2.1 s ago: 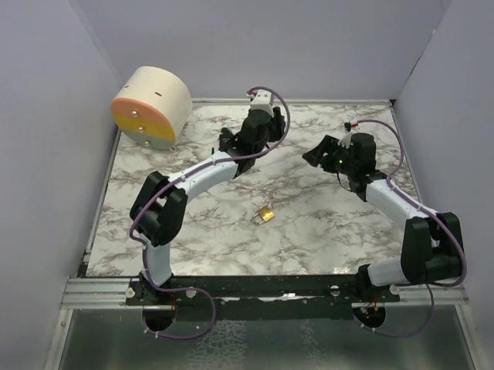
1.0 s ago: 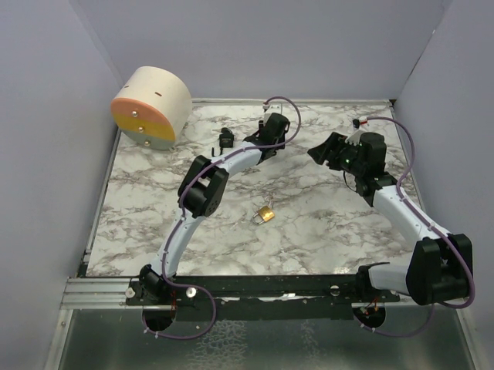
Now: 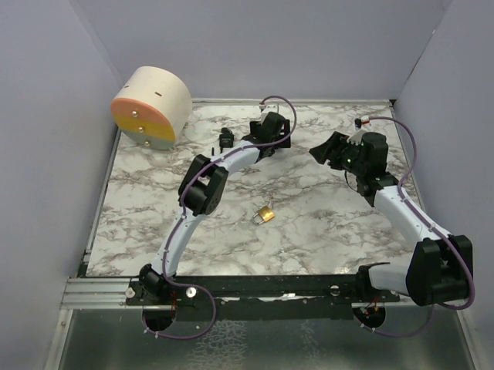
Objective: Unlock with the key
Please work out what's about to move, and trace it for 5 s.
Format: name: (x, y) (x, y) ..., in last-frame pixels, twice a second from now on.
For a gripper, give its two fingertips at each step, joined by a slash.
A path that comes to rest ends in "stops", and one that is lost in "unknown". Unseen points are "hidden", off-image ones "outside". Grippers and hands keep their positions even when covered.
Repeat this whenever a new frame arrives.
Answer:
small silver key: (270, 203) (270, 203) (270, 203) (270, 203) (270, 203) (270, 203) (270, 203) (271, 188) (275, 172) (281, 171) (283, 176)
robot's left gripper: (262, 140)/(284, 139) (249, 125)/(274, 125) (242, 187)/(266, 193) (238, 201)/(261, 210) (229, 200)/(253, 206) (222, 202)/(247, 207) (221, 201)/(246, 206) (222, 198)/(246, 203) (238, 183)/(260, 194) (253, 175)/(269, 186) (270, 175)/(281, 188)
robot's right gripper: (312, 150)/(325, 153) (305, 151)/(321, 153) (278, 179)/(293, 177) (283, 184)/(296, 183) (270, 193)/(280, 191) (266, 195)/(272, 194) (268, 195)/(270, 195) (273, 178)/(274, 177) (277, 163)/(278, 163) (282, 163)/(283, 162) (285, 169)/(286, 168)

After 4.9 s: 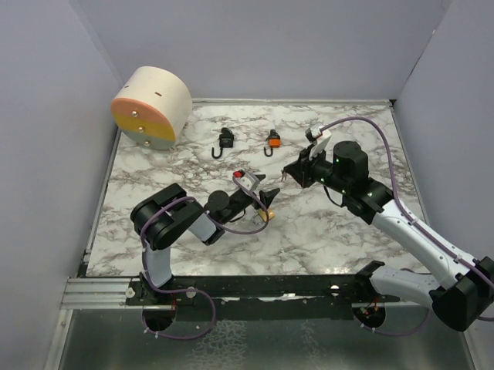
small silver key: (283, 175) (283, 180) (284, 183) (283, 183) (283, 183) (283, 183) (283, 184) (284, 186) (284, 183) (282, 173) (279, 173)
robot's left gripper: (267, 176)/(279, 188) (279, 175)/(286, 186) (285, 180)/(289, 189) (287, 182)/(289, 187) (288, 183)/(289, 186) (288, 184)/(289, 188) (287, 188)/(287, 190) (286, 187)/(287, 188) (285, 185)/(285, 185) (282, 170)/(282, 170) (279, 180)/(280, 180)
robot's right gripper: (284, 167)/(285, 167) (284, 172)/(285, 171) (284, 175)/(285, 174) (284, 175)/(285, 174) (284, 176)/(284, 175) (284, 176)/(285, 175) (284, 177)/(285, 176) (284, 178)/(285, 177) (286, 177)/(287, 176) (287, 176)/(294, 172) (296, 164)/(305, 160)

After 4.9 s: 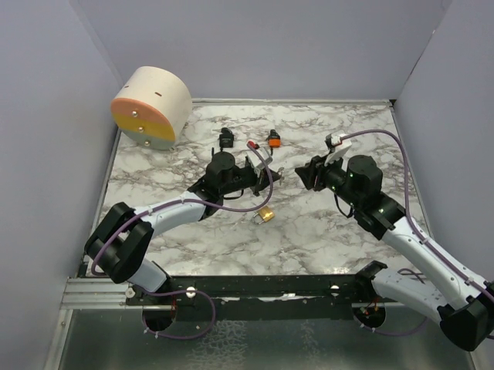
small silver key: (281, 173) (271, 171) (265, 176) (267, 178) (266, 178) (267, 178) (269, 175) (276, 175) (290, 183) (291, 183) (294, 183)
robot's left gripper: (280, 176)/(280, 176) (270, 175)/(270, 175) (264, 183)/(264, 183) (266, 184)/(266, 184) (268, 182)/(268, 182) (268, 183)/(268, 183) (261, 176)/(268, 185) (247, 183)/(263, 195) (255, 207)/(274, 219) stops
robot's right gripper: (297, 167)/(306, 163) (281, 163)/(288, 158) (268, 166)/(274, 161) (265, 167)/(268, 162) (262, 172)/(264, 168) (262, 172)/(263, 171) (264, 169)/(264, 168) (277, 166)/(278, 166) (290, 172)/(291, 172) stops

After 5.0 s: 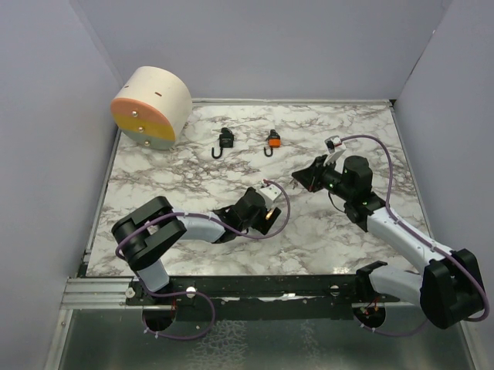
brass padlock: (264, 215) hidden (264, 200) (261, 200) (266, 205) (268, 205) (268, 205) (268, 205) (269, 205) (272, 198) (274, 194)
small silver key: (294, 183) (296, 184) (295, 186) (293, 191) (288, 192) (280, 196) (278, 197) (278, 197) (279, 199) (279, 192) (280, 187)
robot's left gripper: (257, 207)/(272, 220) (263, 210)/(273, 218) (260, 204)/(270, 212) (260, 190)/(270, 199) (266, 199)/(275, 210) (268, 197)/(277, 208) (268, 198)/(277, 210) (268, 198)/(277, 210) (269, 197)/(278, 209) (273, 190)/(282, 202) (273, 187)/(283, 198)
robot's right gripper: (293, 173)/(294, 172) (294, 174)/(295, 173) (295, 175)/(296, 174) (293, 183)/(294, 183) (290, 183)/(290, 183) (279, 188)/(280, 187) (278, 188)/(278, 188) (277, 189)/(277, 189) (277, 192)/(278, 191) (277, 188)/(278, 188) (277, 184)/(278, 184)

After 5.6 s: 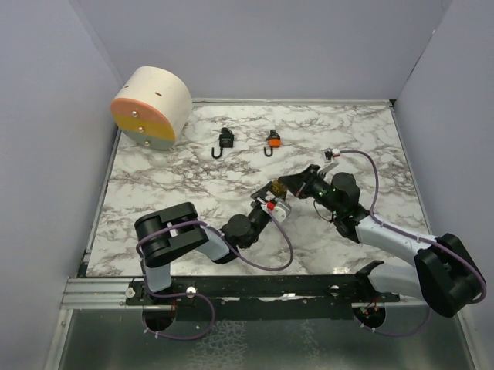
brass padlock: (276, 190) (275, 191) (269, 188) (251, 164) (258, 167) (260, 169) (262, 171) (257, 170) hidden hidden hidden
small silver key: (281, 182) (279, 183) (274, 180) (251, 154) (258, 158) (260, 160) (262, 163) (258, 162) hidden hidden hidden
robot's left gripper: (275, 182)/(286, 191) (274, 185)/(284, 193) (265, 181)/(277, 188) (246, 161)/(259, 163) (254, 166)/(266, 166) (264, 165)/(275, 166) (264, 170)/(275, 171) (255, 169)/(266, 170) (236, 161)/(249, 160) (229, 169)/(241, 169) (244, 171)/(256, 171)
robot's right gripper: (279, 178)/(279, 179) (278, 181)/(278, 181) (271, 161)/(281, 161) (288, 165)/(303, 165) (277, 187)/(288, 183) (272, 189)/(281, 186) (268, 189)/(277, 188) (265, 182)/(274, 181) (282, 177)/(295, 174) (292, 177)/(307, 175) (293, 177)/(308, 174)

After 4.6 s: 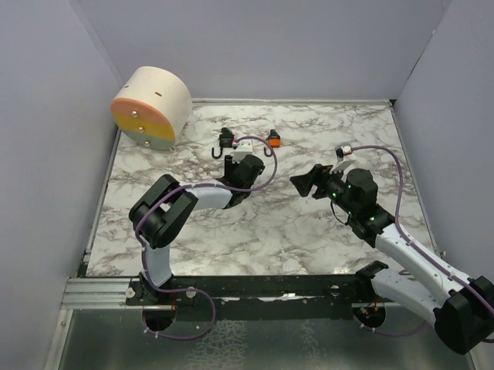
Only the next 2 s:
robot's left gripper: (232, 170)/(244, 170) (246, 170)/(258, 170) (244, 169)/(268, 169) (223, 160)/(249, 159) (186, 193)/(212, 189)
robot's right gripper: (292, 177)/(307, 175) (293, 177)/(308, 174) (293, 176)/(308, 174) (298, 180)/(316, 180) (301, 189)/(319, 191)

